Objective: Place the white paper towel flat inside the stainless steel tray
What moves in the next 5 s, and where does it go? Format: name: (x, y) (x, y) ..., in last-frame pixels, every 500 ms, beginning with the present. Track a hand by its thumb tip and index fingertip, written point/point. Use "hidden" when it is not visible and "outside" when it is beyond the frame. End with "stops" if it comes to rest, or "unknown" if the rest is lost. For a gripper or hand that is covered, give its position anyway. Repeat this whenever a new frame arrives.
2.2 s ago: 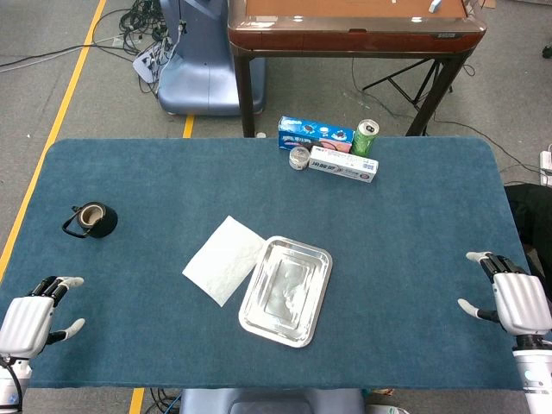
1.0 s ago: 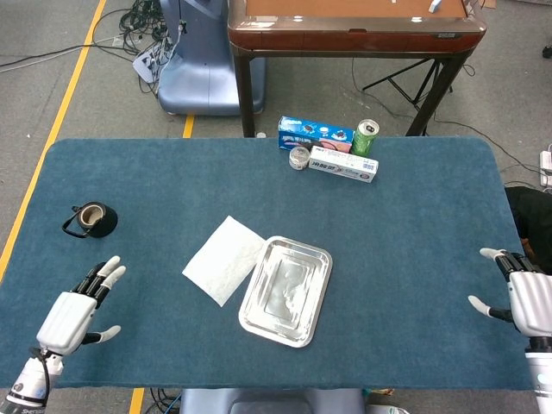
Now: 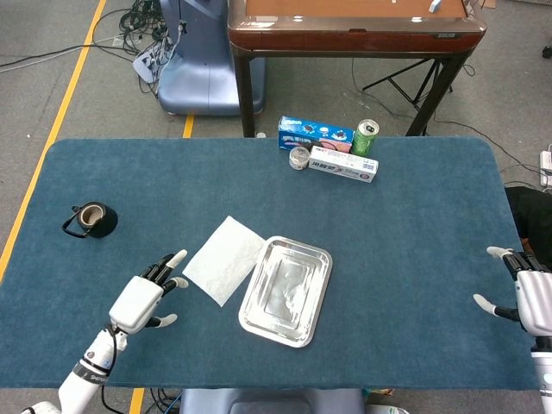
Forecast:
white paper towel: (224, 260) (224, 260) (224, 260) (224, 260) (224, 260) (225, 259) (226, 257) (229, 255) (227, 253) (222, 249) (217, 241)
left robot hand: (176, 317)/(186, 285) (198, 314)/(210, 284) (207, 307)/(217, 279) (207, 302)/(216, 276) (206, 298)/(213, 275) (207, 295)/(213, 275) (209, 292)/(213, 277) (210, 288)/(212, 279) (206, 282)/(208, 275) (199, 271)/(201, 265) (195, 257)/(197, 252)

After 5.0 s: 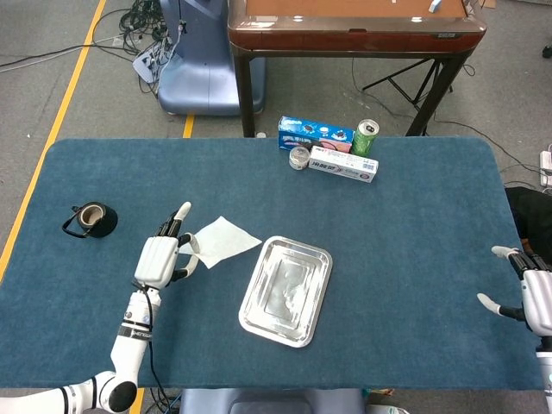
white paper towel: (217, 241) (233, 258) (249, 273) (264, 290) (271, 298) (274, 297) (278, 296) (280, 288) stops
left robot hand: (195, 257)/(197, 252) (210, 270)/(212, 265) (223, 281)/(225, 277) (238, 301)/(241, 295) (247, 314)/(251, 308) (249, 317)/(252, 311) (254, 324)/(259, 313) (260, 333)/(274, 304) (253, 332)/(269, 305) (244, 327)/(262, 304) (239, 323)/(259, 302)
right robot hand: (479, 295)/(493, 249) (478, 295)/(492, 249) (486, 293)/(501, 247) (491, 291)/(509, 245) (497, 289)/(516, 244) (501, 289)/(521, 243) (505, 288)/(525, 243) (505, 288)/(524, 243) (504, 289)/(524, 244) (506, 292)/(525, 247) (511, 298)/(528, 252)

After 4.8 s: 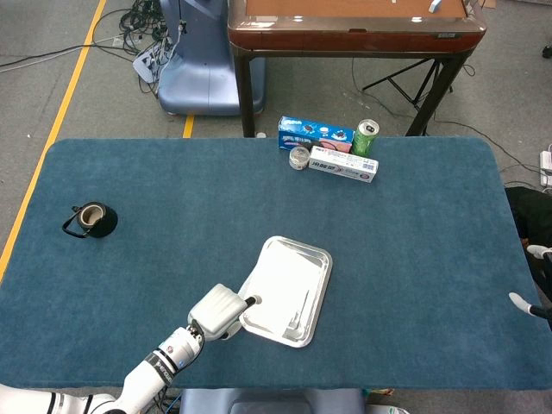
left robot hand: (240, 323)/(260, 302) (238, 323)/(257, 301) (231, 323)/(250, 302) (233, 329)/(254, 307) (239, 331)/(261, 309) (237, 332)/(259, 310) (240, 339)/(261, 317) (246, 343)/(267, 322) (247, 344)/(268, 321) (248, 344)/(271, 323) (246, 337)/(268, 313)
right robot hand: (511, 294)/(529, 248) (512, 304)/(527, 258) (509, 308)/(523, 261) (506, 311)/(520, 262) (508, 309)/(524, 261) (511, 308)/(529, 260) (516, 307)/(535, 258) (524, 304)/(546, 254) (526, 302)/(550, 253) stops

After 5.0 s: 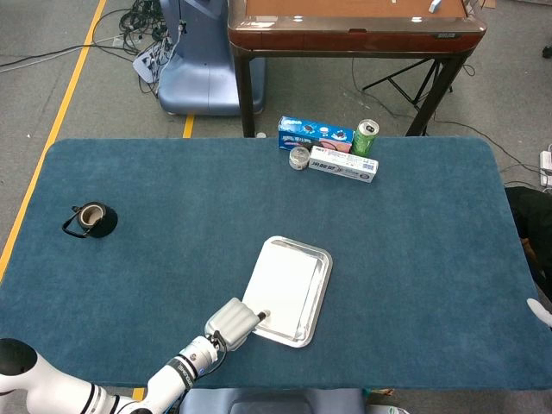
left robot hand: (246, 337)/(268, 313) (242, 337)/(264, 313) (246, 341)/(268, 318) (248, 343)/(271, 321) (250, 344)/(274, 322) (250, 342)/(274, 318) (250, 342)/(274, 319) (248, 340)/(272, 316) (232, 332)/(257, 303) (163, 308)/(179, 276) (106, 303)/(115, 271)
right robot hand: (529, 300)/(550, 252) (527, 300)/(550, 252) (529, 300)/(550, 252) (529, 300)/(550, 252) (530, 300)/(550, 252) (530, 300)/(550, 252) (530, 300)/(550, 252) (530, 300)/(550, 252) (524, 301)/(548, 253) (504, 303)/(522, 258) (491, 305)/(504, 263)

